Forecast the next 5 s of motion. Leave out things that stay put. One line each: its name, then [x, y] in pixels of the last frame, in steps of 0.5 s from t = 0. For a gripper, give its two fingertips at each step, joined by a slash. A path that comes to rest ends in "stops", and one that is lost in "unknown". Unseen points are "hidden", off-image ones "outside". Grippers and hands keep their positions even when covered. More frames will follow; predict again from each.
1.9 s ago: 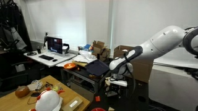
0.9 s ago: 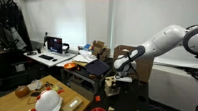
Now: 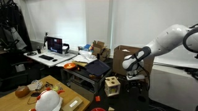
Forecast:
gripper: [140, 93]/[130, 94] [150, 96]/[140, 99] [156, 102]/[147, 106] [156, 106]/[148, 109] [153, 108]/outside outside stops

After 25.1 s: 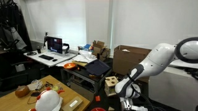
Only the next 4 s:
gripper: outside outside outside outside outside outside [137, 107]/[129, 107] [144, 100]/[136, 100] [148, 97]/[140, 98]

